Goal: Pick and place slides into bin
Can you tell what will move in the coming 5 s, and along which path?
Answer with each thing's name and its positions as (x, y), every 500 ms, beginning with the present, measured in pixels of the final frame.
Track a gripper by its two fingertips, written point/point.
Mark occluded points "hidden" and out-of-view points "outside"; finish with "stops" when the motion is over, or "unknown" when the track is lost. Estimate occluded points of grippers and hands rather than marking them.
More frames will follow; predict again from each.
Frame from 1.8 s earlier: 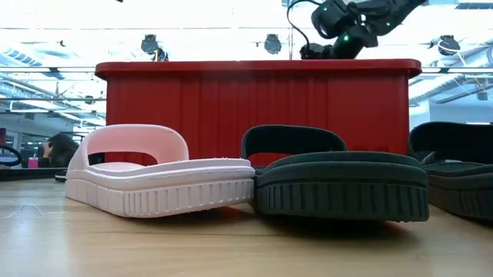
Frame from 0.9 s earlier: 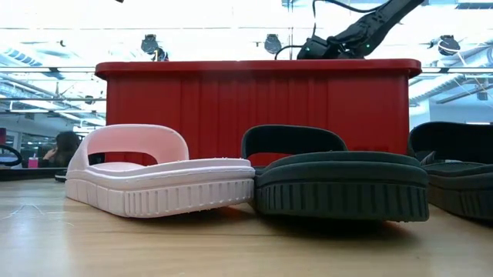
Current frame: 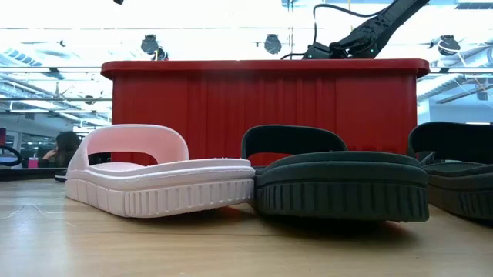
robot's right gripper: (329, 135)/(330, 133) (328, 136)/(331, 131) (326, 138)/(330, 133) (322, 140)/(324, 135) (313, 131)/(316, 127) (290, 114)/(295, 114) (296, 138)/(299, 137) (303, 151)/(306, 148) (310, 147)/(310, 146) (300, 141)/(300, 141) (290, 126)/(290, 126)

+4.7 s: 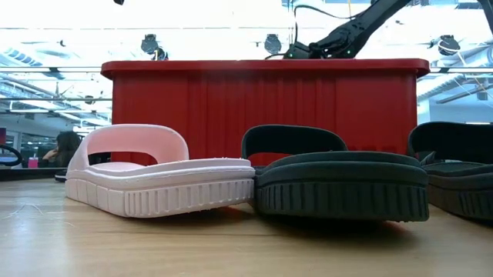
robot's right gripper: (298, 137)/(298, 137) (300, 132)/(300, 132) (303, 134)/(307, 133) (303, 143)/(308, 140) (314, 152)/(319, 147) (320, 149)/(320, 148) (313, 144)/(313, 144) (311, 146)/(311, 146) (315, 150)/(312, 145) (309, 121)/(308, 115) (305, 52)/(306, 48)

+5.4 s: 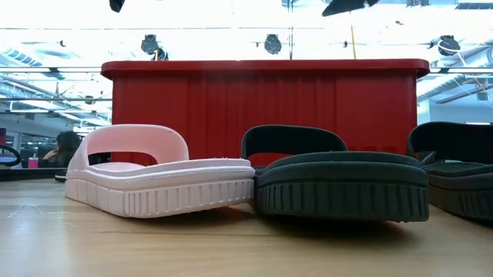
robot's left gripper: outside outside outside outside (85, 10)/outside (27, 20)/(20, 5) (40, 24)/(34, 10) (40, 24)/(34, 10) (41, 24)/(34, 10) (41, 24)/(34, 10) (45, 26)/(39, 12)
robot's right gripper: (321, 13)/(323, 11) outside outside outside outside outside outside (376, 10)/(376, 10) (406, 26)/(406, 26) (452, 39)/(452, 39) (484, 97)/(484, 97)

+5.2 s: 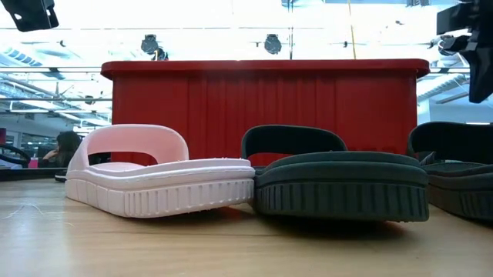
black slide sandal: (466, 167) (466, 167) (466, 167) (466, 167) (466, 167) (466, 167) (467, 165) (468, 152) (468, 133) (463, 83) (461, 52)
robot's right gripper: (478, 102)/(478, 102) (491, 120)/(480, 117) (472, 127)/(463, 122) (462, 136)/(458, 129) (464, 141)/(460, 134) (464, 154)/(458, 145) (464, 155)/(460, 149) (458, 148)/(458, 148) (469, 125)/(469, 125) (461, 73)/(461, 73) outside

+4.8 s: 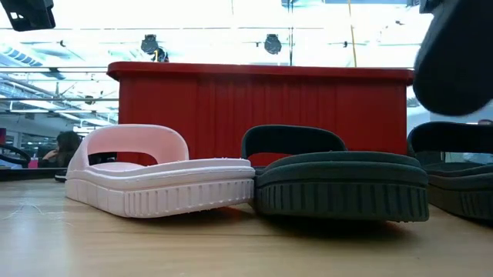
black slide sandal: (461, 52) hidden hidden hidden (275, 68) hidden hidden hidden hidden hidden hidden
robot's left gripper: (46, 25)/(41, 11) (48, 25)/(43, 12) (50, 26)/(47, 13) (57, 28)/(55, 16) (64, 30)/(62, 19) outside outside stops
robot's right gripper: (471, 33)/(471, 33) outside outside outside (278, 76)/(278, 76) (276, 108)/(276, 108) (285, 128)/(285, 128) (290, 142)/(290, 142) (289, 144)/(289, 139) (289, 138)/(290, 127) (282, 110)/(285, 101)

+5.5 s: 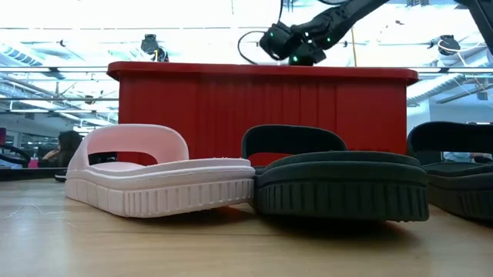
robot's left gripper: outside outside outside outside outside outside outside outside (71, 23)/(64, 5) (54, 103)/(55, 88) (58, 142)/(59, 129)
robot's right gripper: (283, 118)/(287, 110) (293, 135)/(299, 127) (286, 139)/(292, 133) (294, 141)/(300, 134) (300, 149)/(305, 141) (293, 130)/(298, 122) (293, 54)/(298, 52) outside outside outside outside

